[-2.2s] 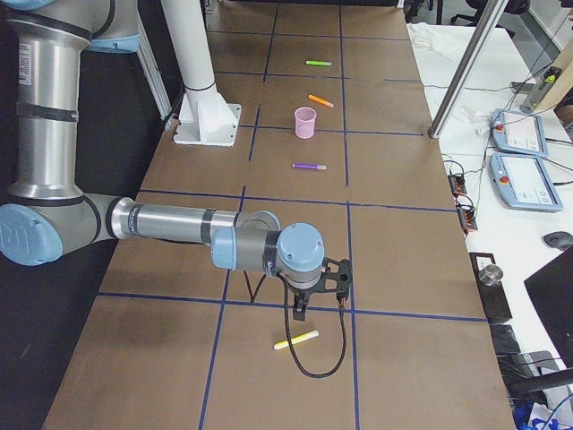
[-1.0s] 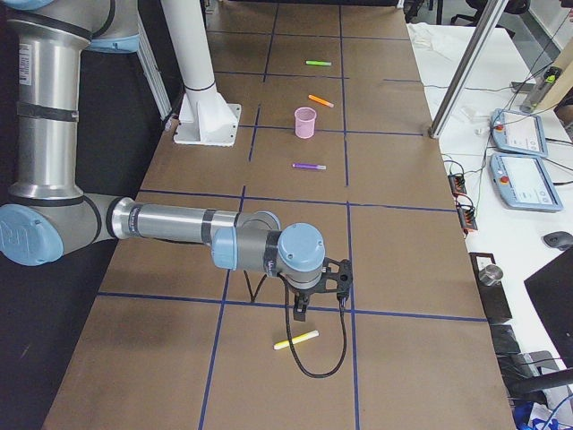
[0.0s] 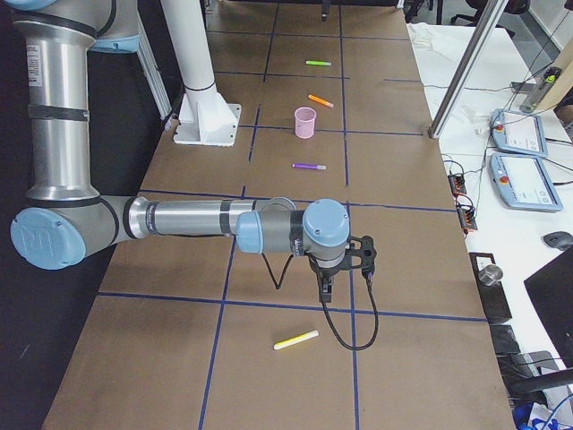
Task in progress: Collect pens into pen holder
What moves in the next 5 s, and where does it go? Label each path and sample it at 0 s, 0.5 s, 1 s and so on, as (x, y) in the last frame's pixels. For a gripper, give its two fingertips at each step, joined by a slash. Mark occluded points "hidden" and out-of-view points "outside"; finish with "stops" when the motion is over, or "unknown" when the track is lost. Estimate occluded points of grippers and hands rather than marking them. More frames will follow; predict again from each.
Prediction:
robot's left gripper: (325, 15)/(323, 22) (333, 28)/(328, 36) (336, 33)/(331, 43) (329, 46)/(326, 58) (324, 56)/(321, 66) (323, 60)/(321, 69) (323, 59)/(322, 68) (325, 61)/(324, 69) stops
robot's right gripper: (326, 261)/(325, 294) (328, 256)/(329, 289) stops

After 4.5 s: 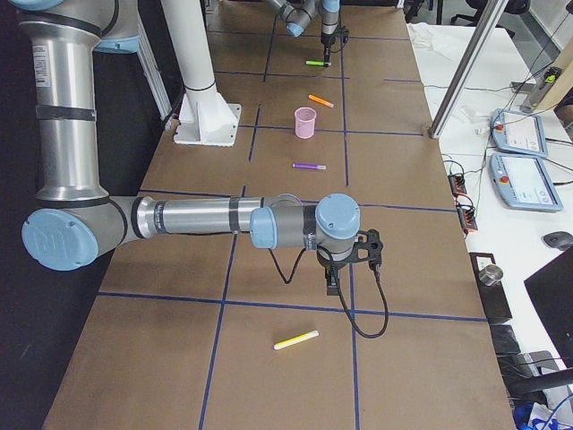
green pen: (318, 63) (319, 62) (320, 56) (323, 47) (330, 37) (324, 53) (318, 69) (315, 83) (317, 91) (319, 99) (319, 107)
robot's left gripper: (325, 63)/(325, 69) (325, 65)/(325, 67) (327, 59)/(326, 61) (336, 42)/(336, 44) (338, 30)/(338, 31) (326, 41)/(326, 41) (319, 65)/(318, 65) (324, 79)/(322, 80) (326, 87)/(325, 88) (328, 95)/(326, 96) (327, 100)/(326, 101)

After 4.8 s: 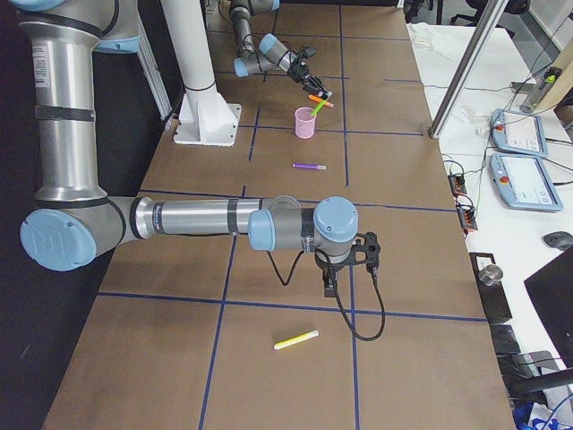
green pen: (321, 105) (315, 112) (309, 119) (305, 124) stops
robot's left gripper: (328, 99)/(326, 100) (326, 100)/(325, 102) (327, 96)/(321, 101) (330, 86)/(322, 91) (345, 61)/(337, 66) (347, 49)/(341, 55) (345, 43)/(340, 49) stops
robot's right gripper: (328, 257)/(329, 289) (327, 257)/(328, 289) (327, 257)/(328, 289) (327, 258)/(328, 290) (324, 278)/(327, 310) (312, 311)/(318, 343) (310, 319)/(317, 349) (311, 320)/(319, 350) (313, 321)/(325, 350) (312, 321)/(323, 348) (311, 323)/(320, 346)

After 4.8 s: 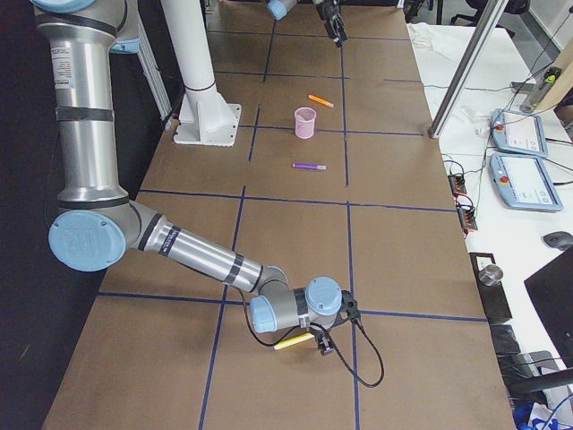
yellow pen: (296, 340) (297, 341) (297, 342) (304, 328) (323, 285) (343, 243) (336, 199) (330, 156) (323, 113) (321, 107) (318, 102)
robot's left gripper: (344, 43)/(339, 49) (344, 43)/(339, 49) (344, 43)/(339, 49) (344, 43)/(339, 49) (344, 45)/(339, 51) (337, 55)/(332, 62) (331, 62)/(326, 70) (330, 68)/(324, 76) (328, 72)/(322, 81) stops
robot's right gripper: (311, 322)/(321, 346) (310, 326)/(316, 344) (309, 328)/(315, 343) (314, 326)/(316, 331) (334, 291)/(336, 296) (359, 237)/(361, 243) (369, 185)/(371, 190) (358, 132)/(359, 136) (341, 100)/(342, 103) (326, 88)/(328, 91) (328, 85)/(329, 88)

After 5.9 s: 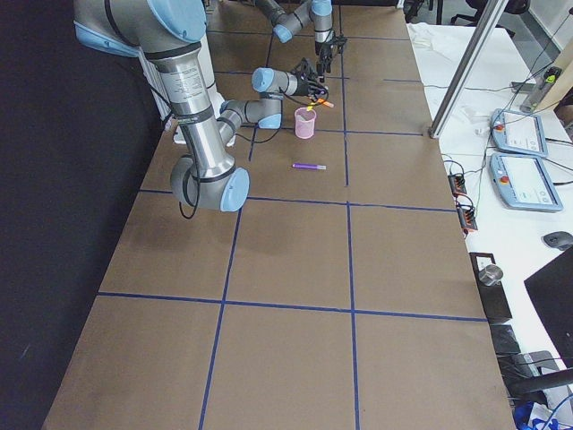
yellow pen: (314, 103) (310, 111) (308, 117) (307, 121) hidden hidden hidden hidden hidden hidden hidden
robot's left gripper: (327, 75)/(321, 84) (327, 75)/(321, 84) (327, 76)/(321, 85) (327, 78)/(320, 87) (330, 88)/(324, 97) (333, 94)/(326, 104) (328, 100)/(322, 110) (324, 103)/(318, 113) (325, 102)/(319, 112) stops
robot's right gripper: (324, 89)/(326, 92) (318, 96)/(320, 99) (313, 91)/(320, 103) (313, 83)/(322, 100) (325, 93)/(330, 112) (335, 110)/(336, 130) (338, 114)/(338, 134) stops

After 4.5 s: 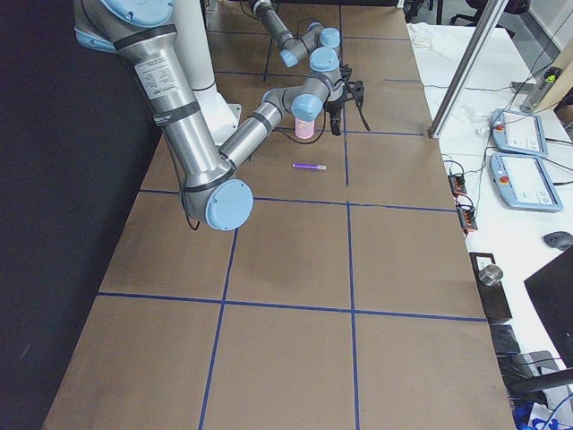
robot's left gripper: (329, 100)/(324, 109) (328, 102)/(324, 110) (327, 104)/(325, 109) (326, 105)/(325, 107) (332, 94)/(330, 95) (337, 77)/(336, 78) (344, 67)/(342, 68) (332, 77)/(330, 77) (330, 88)/(328, 88) (325, 96)/(323, 96) (321, 102)/(319, 102)
robot's right gripper: (338, 114)/(338, 134) (338, 114)/(338, 134) (338, 114)/(338, 134) (338, 114)/(338, 134) (337, 115)/(337, 136) (336, 124)/(335, 144) (330, 138)/(327, 156) (327, 141)/(324, 160) stops

